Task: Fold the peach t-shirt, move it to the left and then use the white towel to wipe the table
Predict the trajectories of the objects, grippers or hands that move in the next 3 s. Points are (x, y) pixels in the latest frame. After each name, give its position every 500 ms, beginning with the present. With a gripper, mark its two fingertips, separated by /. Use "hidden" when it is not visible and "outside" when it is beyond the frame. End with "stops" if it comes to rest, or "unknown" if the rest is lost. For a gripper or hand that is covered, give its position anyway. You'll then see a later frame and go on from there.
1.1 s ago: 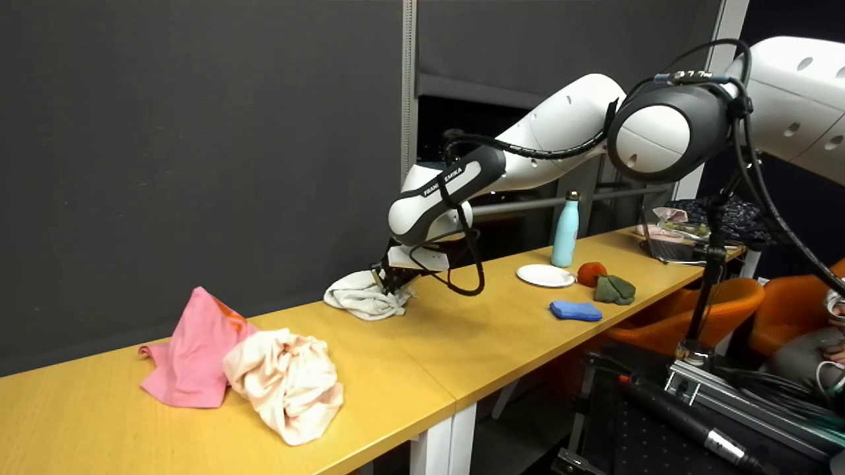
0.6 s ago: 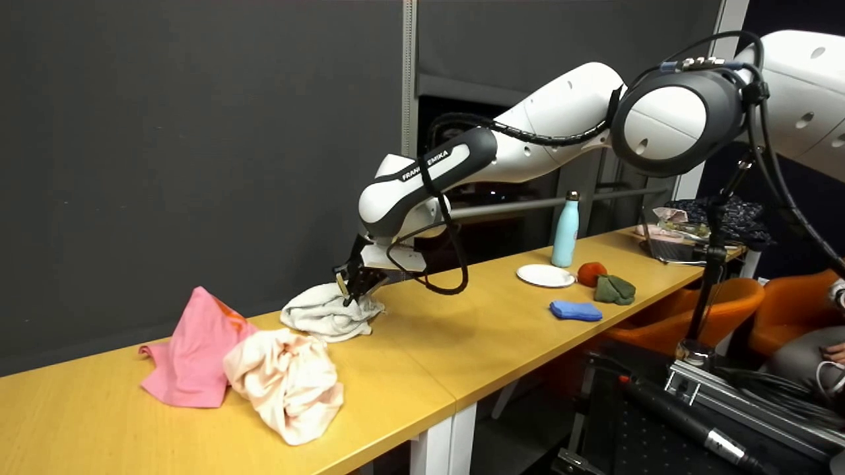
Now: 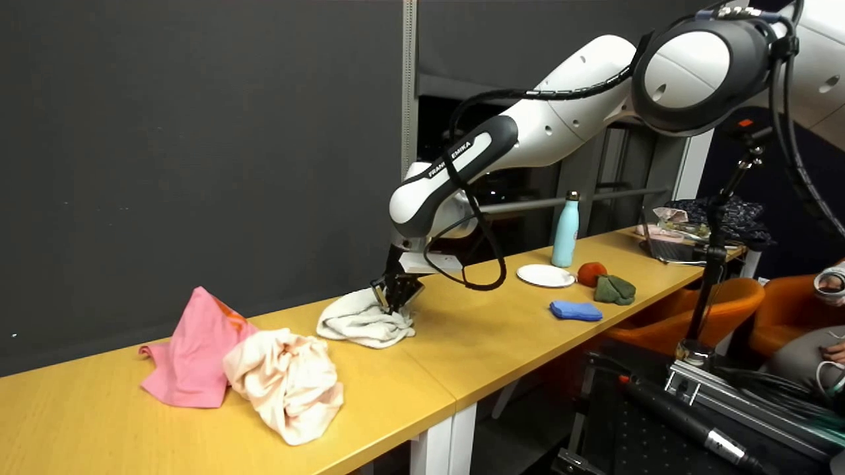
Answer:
white towel: (366, 319) (441, 312) (471, 327) (451, 340) (442, 339) stops
gripper: (392, 319)/(388, 320) (469, 311)/(465, 311) (499, 329)/(495, 331) (474, 339)/(470, 340) (469, 334)/(457, 339) (488, 291)/(457, 301) (511, 276)/(478, 285)

